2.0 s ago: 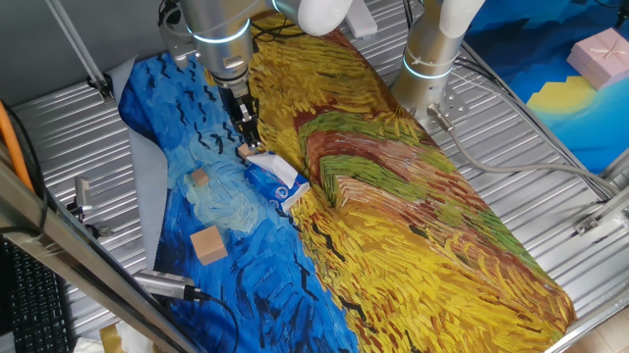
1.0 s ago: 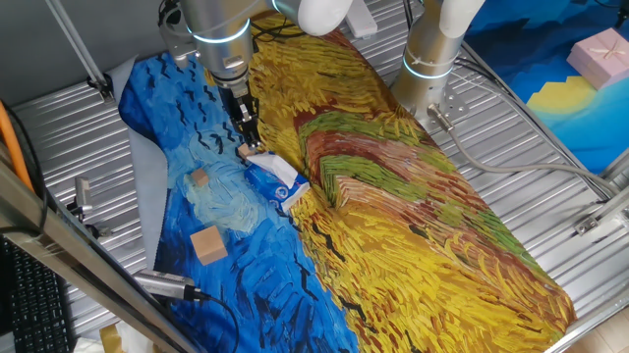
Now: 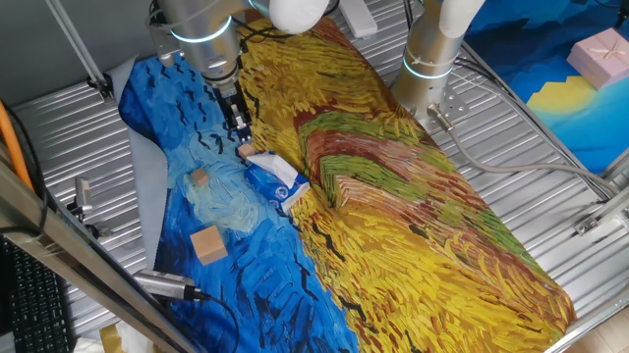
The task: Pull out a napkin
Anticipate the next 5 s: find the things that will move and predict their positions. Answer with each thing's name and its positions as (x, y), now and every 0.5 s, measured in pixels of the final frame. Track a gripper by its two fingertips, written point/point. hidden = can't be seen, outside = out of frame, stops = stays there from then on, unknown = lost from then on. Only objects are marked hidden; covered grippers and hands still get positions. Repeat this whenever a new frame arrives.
gripper: (246, 142)/(240, 127) (244, 136)/(243, 134) (243, 135)/(243, 135) (245, 143)/(245, 143) (244, 149)/(244, 149) (241, 152)/(241, 152) (237, 159)/(237, 159) (243, 163)/(243, 163) (251, 153)/(251, 153) stops

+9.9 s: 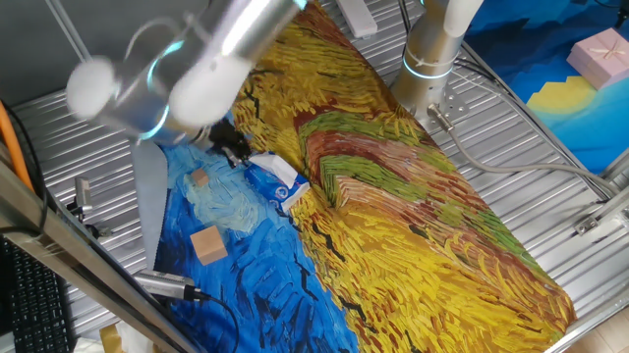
gripper: (252, 152)/(252, 152) (252, 153)/(252, 153) (251, 154)/(251, 154) (251, 154)/(251, 154) (252, 153)/(252, 153) (256, 157)/(256, 157) (257, 158)/(257, 158) (258, 157)/(258, 157) (260, 161)/(257, 154) stops

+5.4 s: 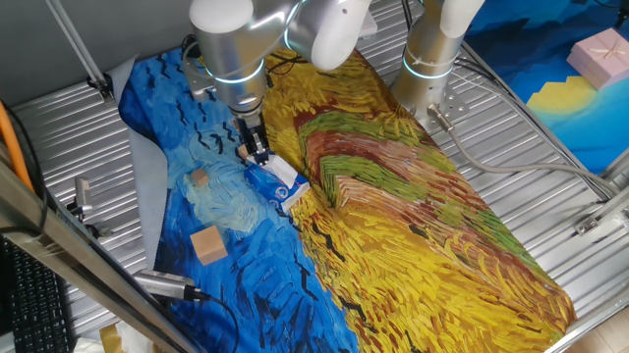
gripper: (261, 163)/(255, 151) (261, 164)/(255, 151) (261, 163)/(255, 151) (262, 168)/(257, 155) (264, 168)/(258, 156) (262, 164)/(261, 162) (261, 162)/(261, 162) (258, 157)/(258, 157) (257, 152)/(257, 152) (256, 146)/(256, 146) (259, 140)/(259, 140)

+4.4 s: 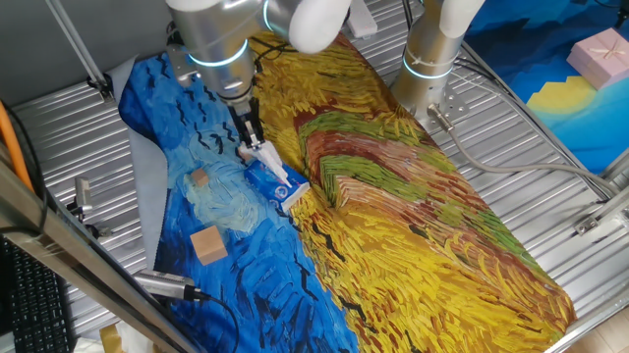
white paper napkin: (269, 160) (270, 157) (271, 154) (275, 153) (276, 150) (278, 146) (280, 143) (282, 140) (281, 143) (279, 149) (276, 155)
gripper: (256, 148)/(256, 148) (258, 142)/(258, 142) (260, 137)/(260, 137) (262, 132)/(262, 132) (265, 127)/(265, 127) (268, 121)/(268, 121) (270, 119)/(270, 119) (274, 115)/(274, 115) (275, 118)/(275, 118) (271, 128)/(271, 128) (260, 145)/(260, 145)

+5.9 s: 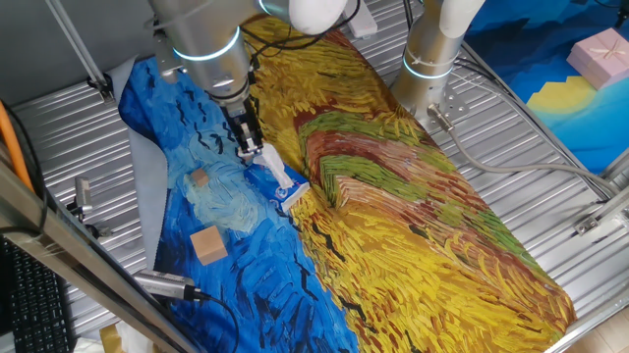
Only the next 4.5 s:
white paper napkin: (269, 165) (278, 162) (288, 159) (292, 166) (294, 176) stops
gripper: (257, 151)/(257, 151) (266, 140)/(266, 140) (282, 143)/(282, 143) (289, 151)/(289, 151) (286, 157)/(286, 157) stops

